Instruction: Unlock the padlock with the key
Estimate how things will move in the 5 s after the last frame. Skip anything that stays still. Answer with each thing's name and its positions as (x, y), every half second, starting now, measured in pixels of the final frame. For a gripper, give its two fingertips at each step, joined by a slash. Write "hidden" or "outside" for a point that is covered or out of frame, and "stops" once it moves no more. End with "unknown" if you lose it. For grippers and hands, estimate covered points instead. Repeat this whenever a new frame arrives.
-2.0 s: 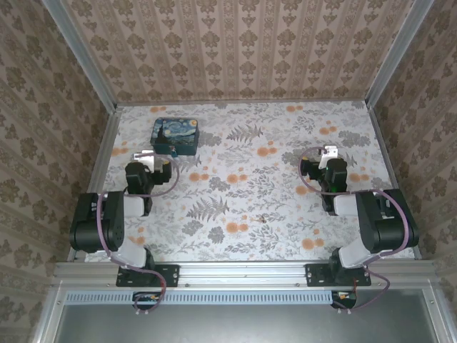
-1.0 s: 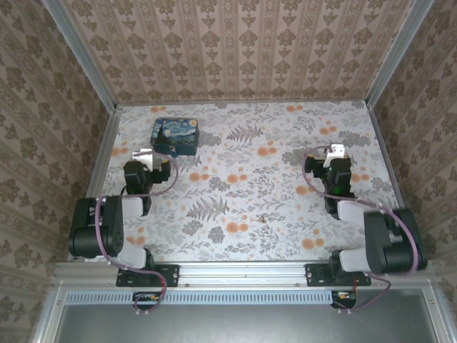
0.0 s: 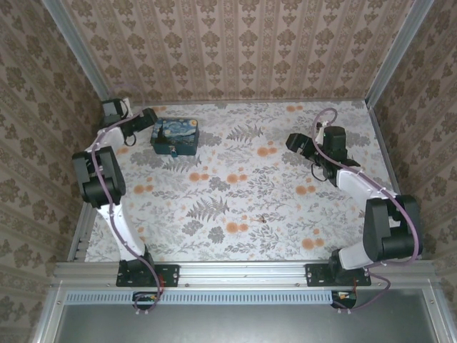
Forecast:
blue Starry Night tin box: (175, 136) (188, 143) (226, 164) (230, 165) (238, 165) stops
small blue padlock: (174, 152) (180, 157) (221, 181) (226, 182) (238, 184) stops
robot's left gripper: (135, 126)/(153, 117) (169, 129)/(187, 123) (202, 153)/(220, 148) (205, 153)/(223, 147) (215, 163)/(234, 158) (210, 163)/(229, 157) (192, 159)/(210, 152) (194, 167)/(212, 159) (195, 168)/(213, 161) (196, 170)/(214, 163) (200, 170)/(216, 161)
robot's right gripper: (290, 139)/(307, 147) (280, 147)/(295, 156) (265, 156)/(281, 163) (255, 166)/(267, 172) (253, 158)/(260, 163) (261, 158)/(273, 167) (260, 202)/(271, 203) (257, 222)/(268, 217) (258, 222)/(267, 217) (261, 219)/(261, 219) (254, 195)/(255, 195)

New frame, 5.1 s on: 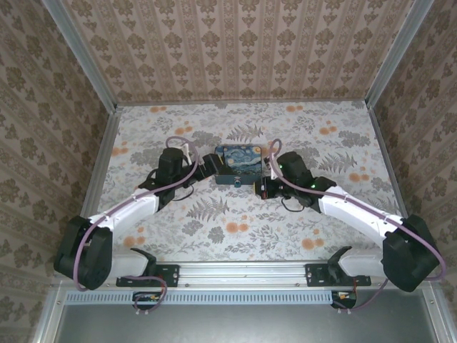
small metal key with ring: hidden hidden hidden (266, 219) (266, 219) hidden hidden hidden (244, 164) (244, 160) (244, 156)
robot's left gripper: (204, 169)/(220, 161) (217, 169)/(230, 158) (216, 171)/(229, 159) (214, 173)/(228, 163) (213, 175)/(228, 165) (213, 175)/(228, 165) (213, 175)/(228, 165) (213, 174)/(228, 164) (221, 166)/(230, 152) (243, 166)/(243, 151) (249, 160)/(246, 147)
robot's right gripper: (254, 188)/(254, 188) (249, 175)/(249, 175) (258, 202)/(258, 202) (261, 213)/(268, 212) (263, 213)/(268, 212) (262, 216)/(267, 214) (263, 217)/(264, 217) (262, 208)/(263, 208) (251, 179)/(251, 179) (245, 160)/(245, 160) (245, 155)/(245, 156)

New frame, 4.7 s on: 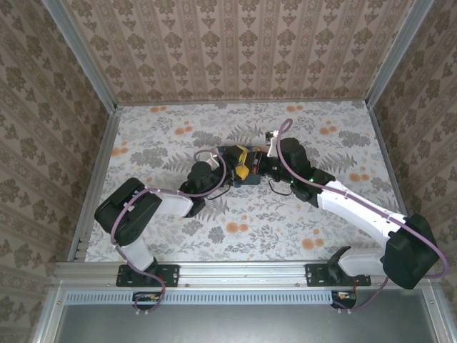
small metal key with ring: (243, 156) (245, 156) (246, 155) (248, 154) (248, 154) (248, 154) (248, 154) (244, 152) (234, 143) (234, 142) (240, 146)
robot's left gripper: (248, 165)/(246, 150) (249, 160)/(246, 147) (249, 158)/(246, 148) (248, 157)/(245, 148) (247, 156)/(245, 149) (245, 155)/(245, 152) (246, 155)/(245, 152) (245, 153)/(245, 153) (230, 144)/(230, 144) (233, 140)/(233, 140) (239, 144)/(239, 144)
robot's right gripper: (244, 158)/(244, 158) (248, 158)/(248, 158) (251, 158)/(251, 158) (252, 157)/(252, 158) (250, 156)/(250, 156) (249, 157)/(250, 157) (249, 157)/(249, 157) (249, 157)/(249, 157) (265, 169)/(271, 173) (249, 153)/(253, 156) (241, 150)/(243, 151)

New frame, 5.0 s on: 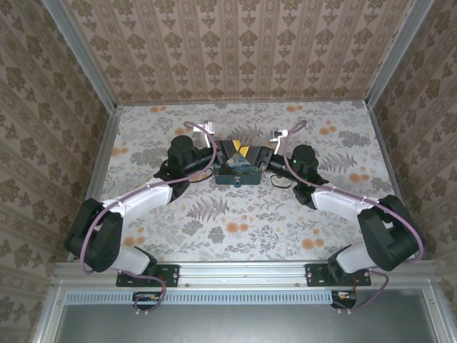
blue Starry Night tin box: (238, 164) (238, 164) (238, 164) (238, 164) (238, 164) (238, 164) (238, 164) (239, 164) (241, 161) (242, 159) (244, 157)
small metal key with ring: (240, 146) (240, 148) (239, 150) (238, 151) (245, 157) (253, 167) (254, 173) (258, 162) (255, 159) stops
robot's left gripper: (239, 144)/(239, 144) (240, 141)/(240, 141) (242, 142)/(242, 142) (240, 142)/(243, 141) (215, 137)/(223, 131) (206, 158)/(221, 152) (214, 168)/(229, 163) (222, 182)/(239, 179) (233, 185)/(250, 184) (238, 181)/(255, 185) (242, 178)/(259, 183)
robot's right gripper: (241, 150)/(243, 151) (238, 152)/(240, 153) (238, 151)/(239, 152) (239, 152)/(239, 152) (243, 157)/(243, 157) (257, 168)/(257, 168) (259, 168)/(259, 168) (261, 161)/(261, 161) (254, 156)/(255, 157) stops

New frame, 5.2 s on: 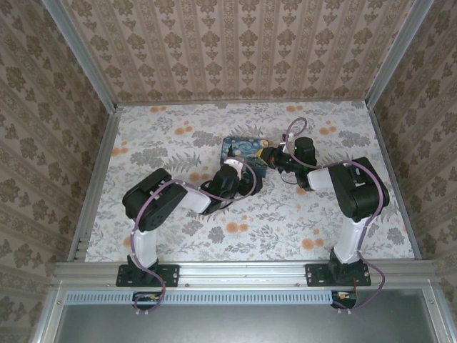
robot's left gripper: (244, 176)/(260, 179) (243, 174)/(256, 173) (245, 176)/(256, 175) (245, 174)/(256, 172) (247, 175)/(255, 173) (247, 175)/(252, 173) (247, 175)/(249, 174) (246, 173)/(246, 173) (244, 174)/(245, 173) (245, 172)/(248, 171) (246, 170)/(250, 168)
robot's right gripper: (257, 154)/(258, 154) (257, 153)/(258, 153) (257, 153)/(258, 153) (258, 153)/(258, 153) (258, 153)/(258, 153) (258, 153)/(258, 153) (259, 152)/(259, 153) (264, 161)/(264, 162) (265, 158)/(265, 159) (261, 151)/(262, 152) (261, 151)/(262, 151)

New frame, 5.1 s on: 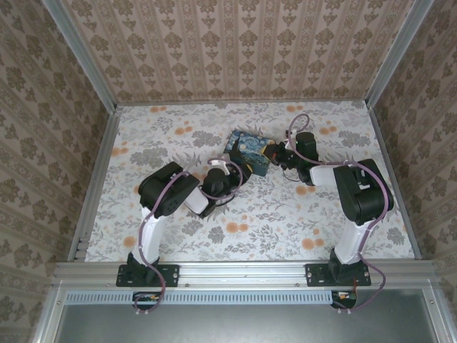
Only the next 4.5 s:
small metal key with ring: (259, 152) (260, 152) (262, 163) (263, 180) (264, 183) (263, 181) (262, 180) (263, 181) (262, 180) (260, 177)
robot's right gripper: (261, 151)/(262, 151) (262, 151)/(262, 151) (268, 177)/(268, 177) (264, 185)/(264, 185) (266, 181)/(266, 181) (263, 180)/(264, 180) (262, 175)/(262, 176) (263, 180)/(263, 181) (263, 181)/(263, 181) (262, 176)/(262, 176)

